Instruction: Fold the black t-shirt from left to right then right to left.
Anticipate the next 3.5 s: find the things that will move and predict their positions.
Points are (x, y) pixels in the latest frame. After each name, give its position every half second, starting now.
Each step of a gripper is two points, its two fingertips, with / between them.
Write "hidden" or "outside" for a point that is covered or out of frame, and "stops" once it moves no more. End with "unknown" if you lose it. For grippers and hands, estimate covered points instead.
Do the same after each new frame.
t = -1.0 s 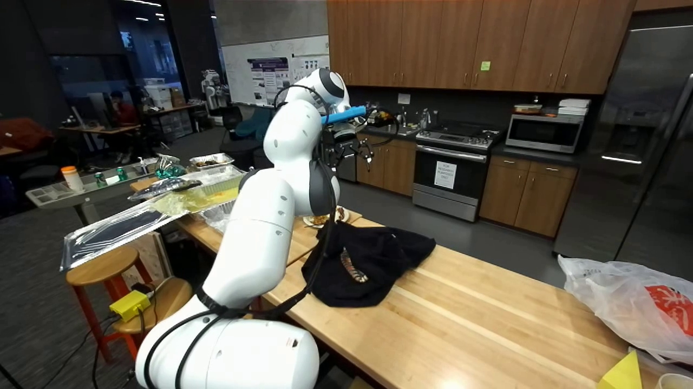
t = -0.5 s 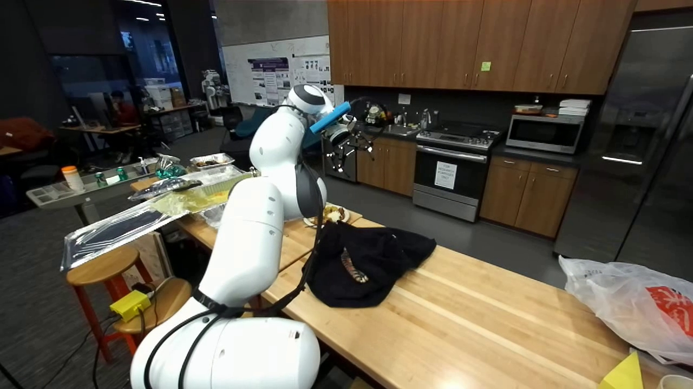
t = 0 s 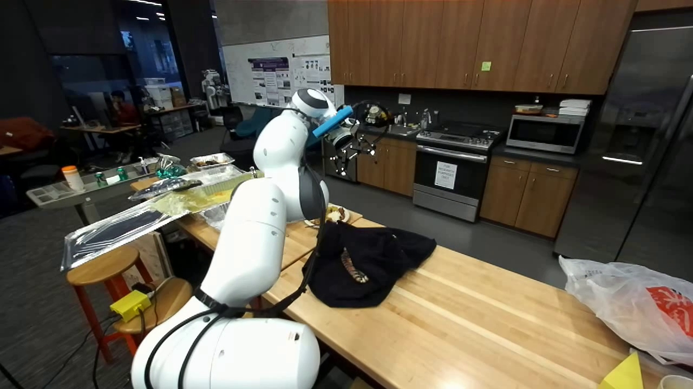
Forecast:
gripper: (376, 163)/(354, 179) (381, 176)/(357, 186) (370, 179)/(350, 185) (362, 179)/(346, 183) (363, 182)/(340, 187) (369, 185)/(344, 190) (373, 187)/(349, 191) (373, 192)/(351, 195)

